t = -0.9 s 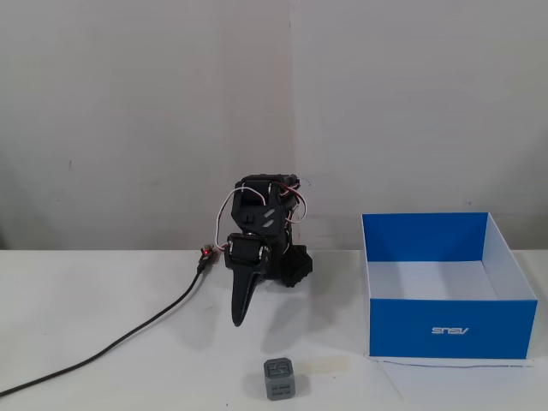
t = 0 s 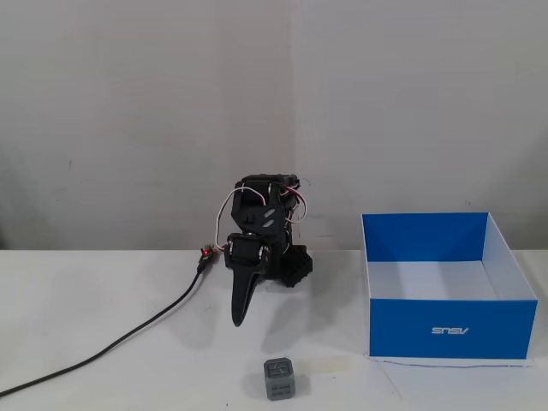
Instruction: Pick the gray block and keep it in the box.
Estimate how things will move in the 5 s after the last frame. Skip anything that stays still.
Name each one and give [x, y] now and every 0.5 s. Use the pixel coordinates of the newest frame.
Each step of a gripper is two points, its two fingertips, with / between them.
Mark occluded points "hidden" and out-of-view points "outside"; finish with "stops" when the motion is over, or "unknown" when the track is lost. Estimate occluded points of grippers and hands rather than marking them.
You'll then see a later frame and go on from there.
gripper: [244, 332]/[244, 332] [244, 332]/[244, 332] [244, 332]/[244, 332] [244, 332]/[244, 332] [261, 319]/[261, 319] [274, 320]/[274, 320] [286, 330]/[286, 334] [290, 338]/[293, 352] [286, 357]/[289, 378] [288, 373]/[290, 393] [286, 376]/[288, 391]

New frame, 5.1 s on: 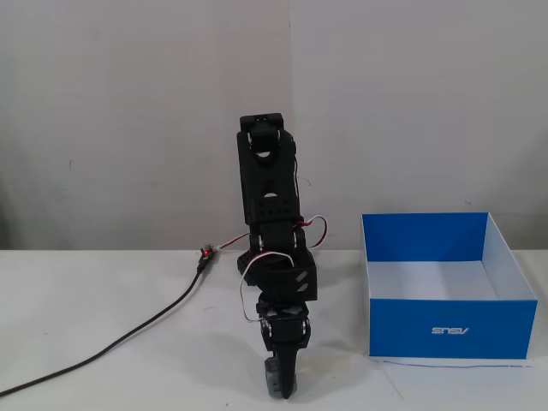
gray block: [281, 377] [302, 332] [382, 273] [446, 244] [477, 296] [484, 307] stops
gripper: [286, 376]/[288, 391] [308, 337]/[313, 349] [385, 282]/[401, 286] [434, 235]/[455, 232] [429, 232]/[457, 229] [381, 261]/[385, 262] [256, 288]/[256, 289] [214, 303]/[213, 304] [235, 314]/[234, 313] [244, 320]/[244, 320] [249, 329]/[249, 329]

